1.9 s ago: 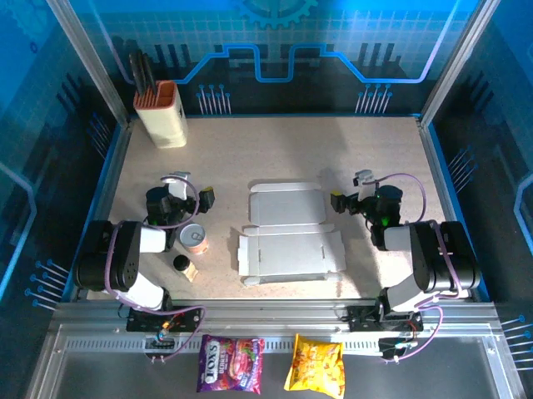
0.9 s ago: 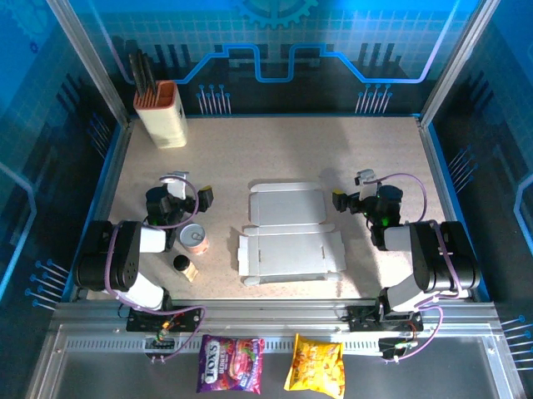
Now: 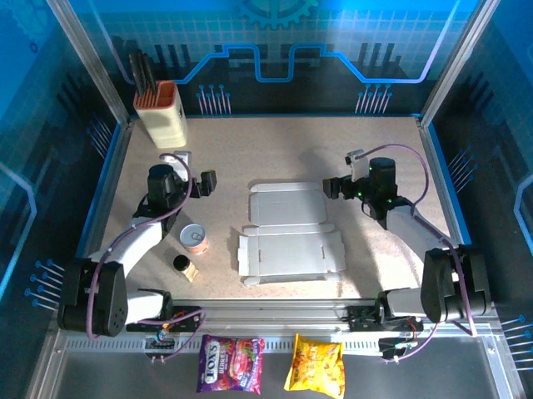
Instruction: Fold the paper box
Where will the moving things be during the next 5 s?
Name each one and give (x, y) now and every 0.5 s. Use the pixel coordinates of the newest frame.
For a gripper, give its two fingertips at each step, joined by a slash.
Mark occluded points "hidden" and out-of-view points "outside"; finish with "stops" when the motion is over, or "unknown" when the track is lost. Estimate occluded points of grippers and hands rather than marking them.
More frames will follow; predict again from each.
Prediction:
white flat paper box: (290, 235) (290, 235) (290, 235) (290, 235) (290, 235) (292, 232) (293, 225) (292, 219) stops
robot's left gripper: (183, 170)/(211, 172) (223, 181)/(247, 181) (259, 191)/(279, 190) (282, 195)/(300, 193) (288, 203)/(305, 201) (278, 201)/(296, 198) (269, 205)/(287, 202) (262, 220)/(281, 217) (275, 243)/(296, 242) (287, 243)/(307, 242) (268, 224)/(288, 222)
robot's right gripper: (326, 180)/(351, 172) (308, 202)/(331, 198) (285, 236)/(306, 229) (270, 274)/(290, 264) (267, 284)/(287, 274) (280, 278)/(301, 272) (308, 249)/(328, 251) (320, 219)/(339, 225) (295, 195)/(313, 196) (270, 195)/(286, 194) (303, 192)/(319, 195)

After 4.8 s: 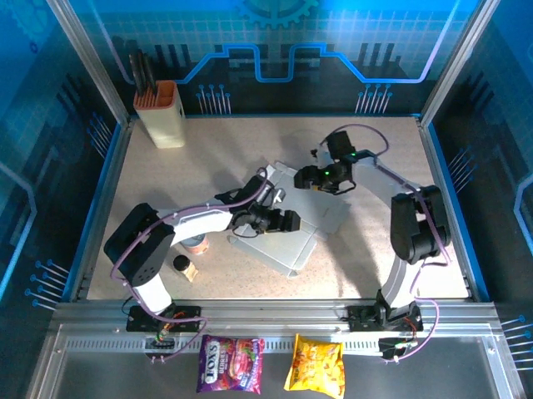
white flat paper box: (291, 217) (286, 219) (280, 221) stops
robot's left gripper: (278, 229)/(298, 227) (264, 230)/(284, 228) (269, 245)/(288, 243) (262, 242)/(281, 240) (242, 220)/(261, 213) (229, 218)/(248, 208) (229, 223)/(244, 214) (228, 226)/(244, 218) (233, 221)/(242, 216) (245, 215)/(255, 209) (256, 220)/(265, 216)
robot's right gripper: (295, 186)/(312, 189) (302, 201)/(318, 205) (287, 191)/(302, 194) (280, 192)/(295, 195) (287, 201)/(300, 205) (272, 214)/(284, 216) (267, 219)/(278, 221) stops

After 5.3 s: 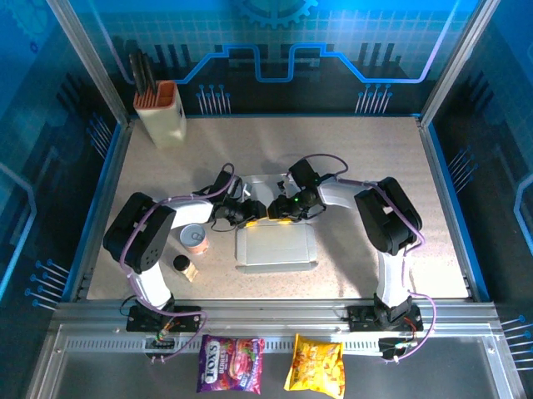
white flat paper box: (277, 223) (282, 234) stops
robot's left gripper: (258, 221)/(267, 217) (263, 234)/(272, 230) (253, 221)/(264, 216) (238, 207)/(250, 201) (236, 209)/(248, 202) (232, 189)/(245, 182) (232, 186)/(246, 179) (236, 189)/(245, 183) (240, 185)/(248, 179) (252, 184)/(260, 179) (256, 189)/(263, 185)
robot's right gripper: (269, 219)/(278, 221) (276, 230)/(285, 231) (271, 212)/(280, 213) (267, 189)/(275, 191) stops

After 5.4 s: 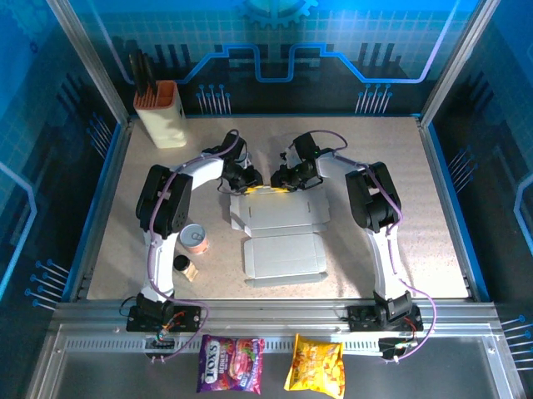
robot's left gripper: (256, 190)/(261, 187) (248, 179)/(258, 176) (227, 208)/(238, 204) (232, 215)/(242, 210) (234, 216)/(242, 211) (237, 215)/(243, 211) (240, 215)/(245, 211) (242, 210)/(244, 209) (243, 211)/(249, 207) stops
robot's right gripper: (271, 189)/(275, 190) (276, 182)/(282, 184) (287, 208)/(293, 209) (285, 212)/(290, 213) (284, 216)/(288, 217) stops

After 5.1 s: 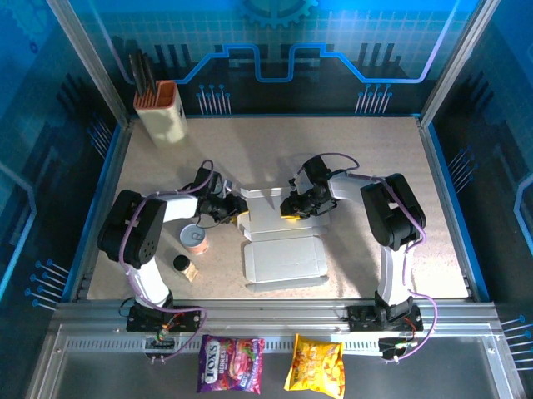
white flat paper box: (284, 238) (284, 238) (286, 221) (274, 205) (266, 197) (271, 215) (278, 228) (286, 233) (290, 234) (291, 212) (291, 194)
robot's left gripper: (243, 215)/(248, 211) (245, 212)/(245, 212) (248, 194)/(249, 193) (246, 172)/(247, 173) (241, 186)/(242, 187) (240, 205)/(240, 206) (242, 214)/(242, 215) (242, 216)/(242, 217) (243, 217)/(243, 219) (230, 179)/(239, 204) (222, 164)/(238, 179)
robot's right gripper: (281, 216)/(286, 218) (281, 216)/(286, 218) (286, 195)/(293, 195) (302, 175)/(310, 166) (310, 174)/(316, 152) (299, 199)/(299, 171) (300, 211)/(299, 184) (298, 220)/(297, 207) (300, 217)/(300, 216) (301, 206)/(301, 205) (309, 177)/(310, 177)

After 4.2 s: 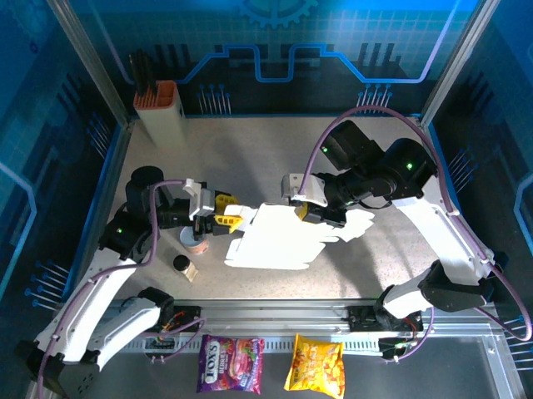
white flat paper box: (291, 234) (291, 197) (290, 199) (290, 210) (290, 222) (292, 227) (292, 228) (291, 230) (294, 235) (299, 241) (303, 247)
robot's left gripper: (243, 208)/(243, 220) (221, 168)/(236, 190) (230, 167)/(245, 175) (245, 194)/(258, 193) (255, 226)/(265, 225) (258, 245)/(265, 244) (265, 252)/(271, 251) (264, 238)/(271, 239) (252, 219)/(261, 222) (249, 218)/(263, 226) (258, 213)/(266, 219)
robot's right gripper: (301, 216)/(301, 215) (305, 186)/(305, 185) (308, 181)/(308, 182) (304, 200)/(305, 200) (315, 206)/(315, 206) (312, 206)/(312, 206) (306, 208)/(307, 208) (304, 208)/(305, 207) (305, 212)/(305, 212) (306, 218)/(307, 217) (307, 218)/(307, 218)

